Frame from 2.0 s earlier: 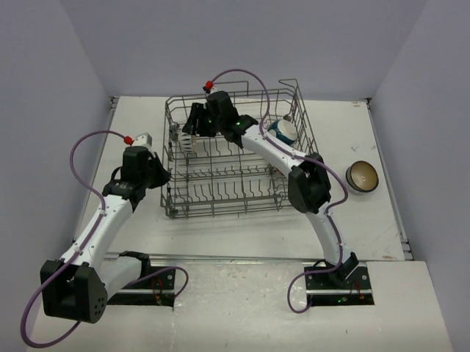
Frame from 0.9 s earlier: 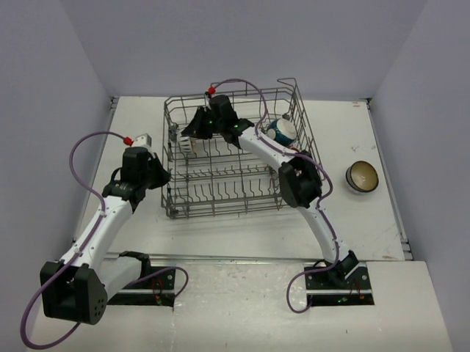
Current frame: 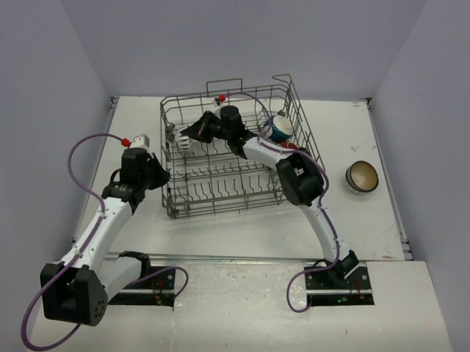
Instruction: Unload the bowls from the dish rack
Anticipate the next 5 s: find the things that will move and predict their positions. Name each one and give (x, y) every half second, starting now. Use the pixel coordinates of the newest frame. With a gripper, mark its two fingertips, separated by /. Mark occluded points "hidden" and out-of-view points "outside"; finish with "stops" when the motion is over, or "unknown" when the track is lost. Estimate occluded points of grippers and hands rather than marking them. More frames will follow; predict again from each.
white striped bowl: (184, 141) (191, 139) (193, 142) (193, 142) (198, 121) (207, 140) (226, 141) (246, 123) (303, 114) (346, 131) (364, 158)
robot's left gripper: (168, 175)/(168, 175) (171, 173)/(171, 173) (171, 172)/(171, 172) (165, 173)/(171, 171) (161, 172)/(171, 168) (156, 148)/(171, 143) (156, 143)/(171, 138) (158, 143)/(173, 138) (161, 146)/(175, 141) (168, 147)/(181, 142) (170, 145)/(183, 141)
robot's right gripper: (182, 134)/(182, 134) (193, 128)/(193, 128) (194, 129)/(194, 129) (195, 130)/(195, 130) (195, 111)/(195, 111) (202, 132)/(202, 132) (216, 136)/(216, 137) (232, 116)/(232, 116) (295, 97)/(295, 97) (344, 121)/(344, 121) (357, 151)/(357, 151)

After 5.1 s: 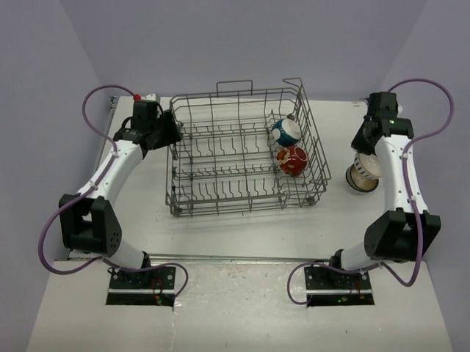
white striped bowl: (369, 165) (367, 166) (366, 171) stops
robot's left gripper: (169, 141)/(182, 136) (168, 131)/(182, 126) (170, 131)/(183, 126) (170, 127)/(183, 122) (171, 127)/(185, 123) (172, 128)/(185, 123) (175, 128)/(189, 124) (223, 122)/(235, 119) (257, 109)/(265, 102) (261, 114)/(269, 106) (262, 115)/(270, 107)
robot's right gripper: (360, 150)/(360, 150) (358, 151)/(358, 151) (357, 158)/(357, 158) (356, 160)/(356, 160) (355, 163)/(355, 163) (353, 160)/(358, 162) (355, 156)/(364, 161) (357, 136)/(369, 143) (311, 127)/(320, 132) stops

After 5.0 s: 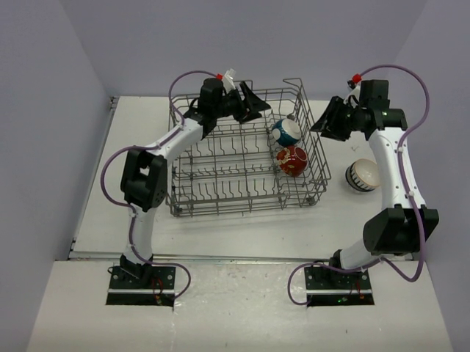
robot's left gripper: (262, 115)/(270, 107) (262, 123)/(270, 116) (260, 129)/(269, 122) (254, 140)/(263, 134) (264, 153)/(271, 147) (271, 163)/(278, 157) (273, 164)/(280, 158) (279, 158)/(285, 152) (282, 155)/(285, 150) (283, 155)/(285, 151) (294, 162)/(297, 158)
robot's right gripper: (312, 129)/(321, 133) (315, 139)/(321, 142) (316, 138)/(316, 138) (314, 140)/(315, 140) (314, 141)/(314, 141) (312, 142)/(312, 142) stops

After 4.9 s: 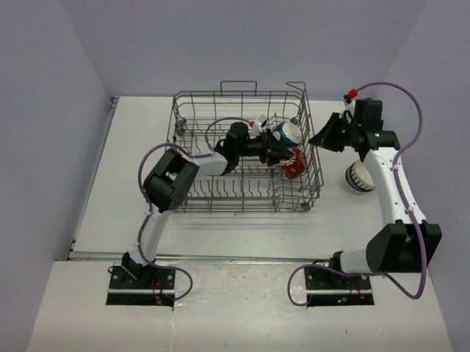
red floral bowl: (292, 163) (293, 162) (292, 162) (293, 155) (274, 135) (222, 112) (158, 115) (115, 134) (114, 152) (112, 158) (112, 158)
robot's left gripper: (291, 159)/(293, 155) (295, 160)/(296, 158) (296, 159)/(296, 158) (297, 152)/(297, 152) (285, 133)/(285, 132) (236, 102)/(236, 102) (169, 103)/(170, 103) (126, 128)/(127, 127) (129, 150)/(130, 150) (125, 157)/(126, 156) (124, 155)/(128, 154)

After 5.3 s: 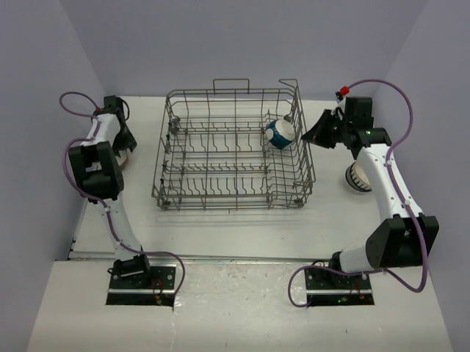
teal bowl with white dots: (280, 133) (280, 133) (280, 133) (279, 133) (278, 133) (278, 133) (278, 133) (279, 131) (279, 131) (277, 129) (272, 117)
robot's left gripper: (121, 156)/(130, 152) (138, 91)/(146, 86) (239, 111)/(244, 106) (262, 121)/(269, 117) (257, 128)/(266, 124) (261, 131)/(272, 125) (265, 131)/(275, 125) (268, 130)/(274, 125) (276, 125)/(278, 121) (285, 123)/(285, 123) (283, 119)/(283, 118)

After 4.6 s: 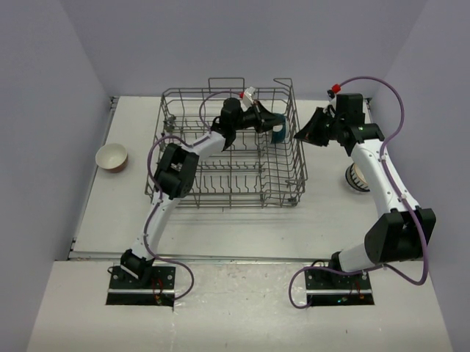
teal bowl with white dots: (277, 128) (270, 114) (242, 105) (175, 110) (123, 130) (110, 144) (112, 148) stops
robot's left gripper: (284, 122)/(284, 122) (283, 116)/(283, 116) (268, 96)/(268, 96) (176, 104)/(177, 104) (124, 126)/(124, 126) (125, 139)/(126, 139) (123, 142)/(124, 142) (127, 148)/(127, 148) (118, 144)/(126, 141) (130, 116)/(145, 110) (159, 94)/(176, 89)
robot's right gripper: (296, 138)/(296, 138) (295, 137)/(295, 137) (293, 136)/(293, 136) (293, 136)/(293, 136) (292, 136)/(292, 136) (292, 136)/(292, 136) (292, 136)/(292, 136) (291, 135)/(291, 135) (290, 135)/(290, 135) (287, 137)/(291, 138) (277, 130)/(297, 136)

